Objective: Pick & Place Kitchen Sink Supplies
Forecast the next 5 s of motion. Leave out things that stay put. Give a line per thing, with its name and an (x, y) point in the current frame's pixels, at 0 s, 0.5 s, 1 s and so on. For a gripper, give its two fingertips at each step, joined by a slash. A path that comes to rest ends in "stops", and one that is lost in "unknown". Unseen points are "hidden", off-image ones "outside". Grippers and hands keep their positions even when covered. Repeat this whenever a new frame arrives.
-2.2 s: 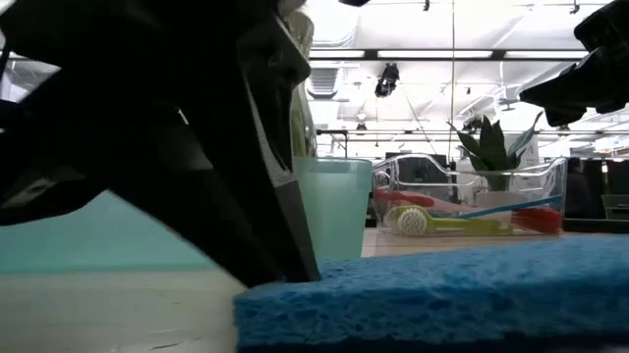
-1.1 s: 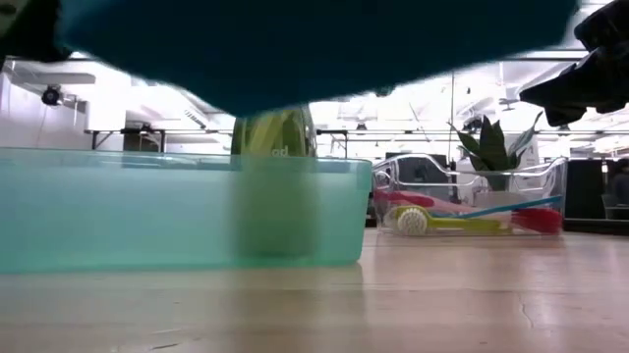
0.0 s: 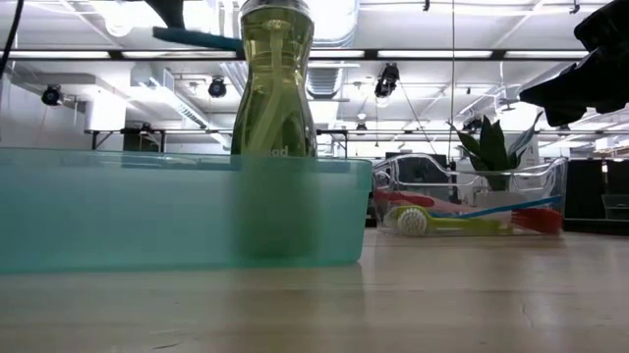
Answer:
blue sponge: (200, 40) (170, 78) (148, 121) (131, 156) hidden hidden hidden hidden hidden hidden hidden
robot's left gripper: (180, 28)/(180, 28) (165, 65)/(165, 65) (151, 109)/(151, 109) (142, 155)/(142, 155) (156, 160)/(156, 160) (147, 175)/(147, 175) (155, 174)/(155, 174) (156, 173)/(155, 175) (162, 153)/(164, 155) (169, 127)/(175, 124) (167, 114)/(170, 112)

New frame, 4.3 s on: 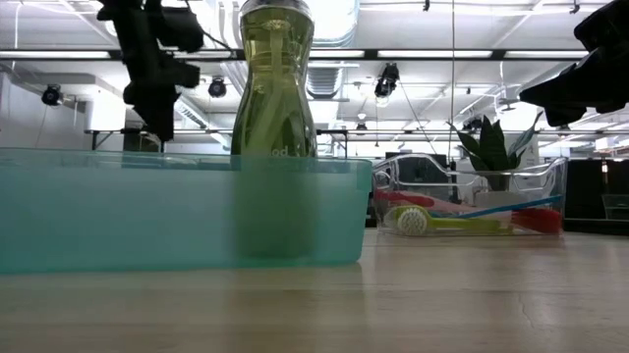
robot's left gripper: (165, 141)/(171, 139) (166, 117)/(172, 114) (189, 88)/(189, 87) (175, 52)/(175, 52) (161, 28)/(161, 28) (159, 61)/(159, 61) (146, 68)/(146, 68) (143, 97)/(143, 97) stops

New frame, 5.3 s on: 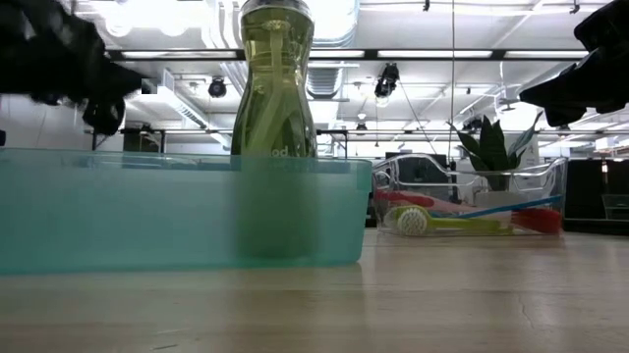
yellow dish soap bottle: hidden hidden hidden hidden hidden hidden hidden hidden hidden (213, 85) (171, 79)
robot's left gripper: (155, 89)/(155, 89) (133, 50)/(133, 50) (203, 29)/(204, 26) (219, 70)/(234, 43) (246, 113)/(264, 97) (266, 134)/(289, 122) (276, 131)/(300, 119) (279, 127)/(296, 118) (256, 100)/(272, 88) (226, 50)/(231, 23) (198, 15)/outside

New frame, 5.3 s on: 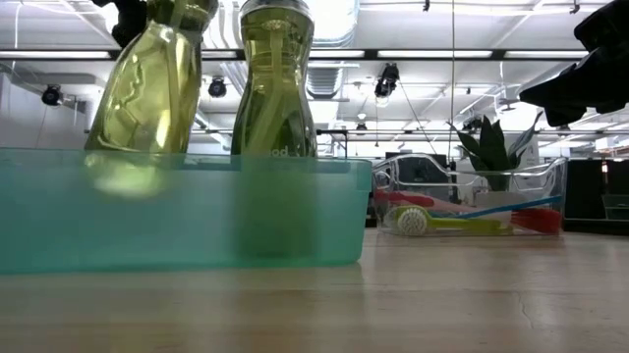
yellow dish soap bottle: (153, 90) (173, 125) (174, 133) (167, 132) (162, 131) stops
robot's left gripper: (202, 18)/outside (223, 41)/outside (230, 43)/outside (193, 75)/(168, 5) (128, 63)/outside (140, 94)/(143, 61) (183, 74)/(203, 58) (235, 94)/(254, 81) (268, 113)/(288, 104) (281, 133)/(302, 127) (290, 139)/(310, 133)

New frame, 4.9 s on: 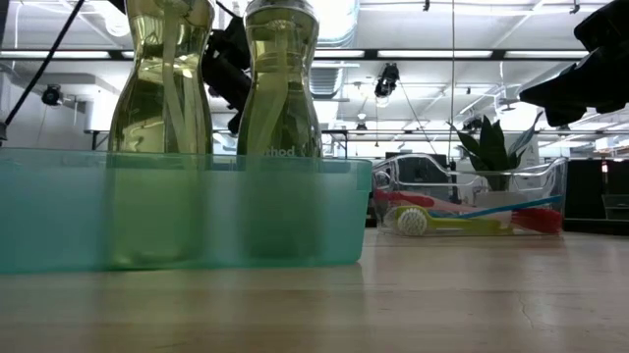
yellow dish soap bottle: hidden hidden hidden hidden (189, 96) (199, 128) (205, 143) stops
robot's left gripper: (288, 137)/(309, 131) (289, 132)/(306, 126) (265, 97)/(279, 84) (231, 48)/(233, 17) (222, 46)/(221, 9) (226, 68)/(226, 38) (235, 100)/(238, 76) (236, 93)/(243, 53) (245, 43)/outside outside (175, 5)/(175, 2)

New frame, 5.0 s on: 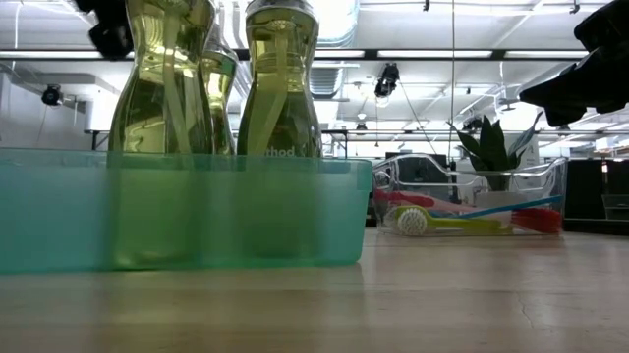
robot's left gripper: (175, 5)/(175, 2) (150, 54)/(149, 52) (130, 44)/(129, 42) (133, 72)/(131, 71) (136, 89)/(134, 87) (138, 92)/(136, 91) stops

